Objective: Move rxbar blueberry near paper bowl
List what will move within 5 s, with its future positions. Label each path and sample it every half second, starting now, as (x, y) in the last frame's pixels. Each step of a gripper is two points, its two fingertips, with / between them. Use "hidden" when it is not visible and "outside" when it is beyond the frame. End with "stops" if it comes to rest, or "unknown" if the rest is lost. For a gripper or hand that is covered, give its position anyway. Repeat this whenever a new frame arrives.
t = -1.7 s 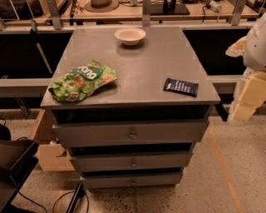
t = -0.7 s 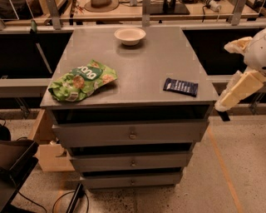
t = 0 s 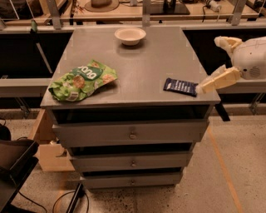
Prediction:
robot gripper with yellow fingers: (197, 90)/(215, 40) (192, 92)/(211, 45) (186, 97)/(206, 55) (180, 101)/(200, 64) (176, 102)/(194, 67) (174, 103)/(189, 73) (173, 103)/(188, 73) (173, 103)/(187, 74) stops

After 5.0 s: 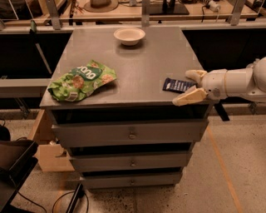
dark blue rxbar: (181, 87) (181, 87) (181, 87) (181, 87) (180, 89) (180, 89) (180, 89) (180, 89) (179, 74) (175, 58) (174, 53)
robot gripper with yellow fingers: (173, 103)/(185, 74) (172, 103)/(188, 71) (172, 102)/(190, 68) (171, 100)/(186, 70) (169, 96)/(179, 75) (167, 92)/(173, 79) (167, 91)/(173, 79) (167, 91)/(173, 79) (166, 76)/(171, 65) (162, 59)/(167, 51) (161, 55)/(166, 48)

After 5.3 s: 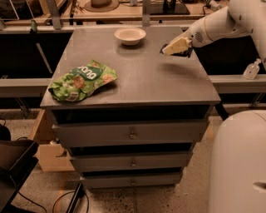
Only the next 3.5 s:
dark blue rxbar: (176, 50) (174, 47) (168, 37) (170, 36) (172, 36) (174, 36) (177, 37) (174, 46)
robot gripper with yellow fingers: (163, 52)/(168, 45) (160, 47)/(165, 41) (153, 34)/(159, 30) (156, 33)/(162, 29) (159, 33)/(165, 29) (162, 33)/(168, 29) (165, 33)/(171, 30) (160, 35)/(176, 27)

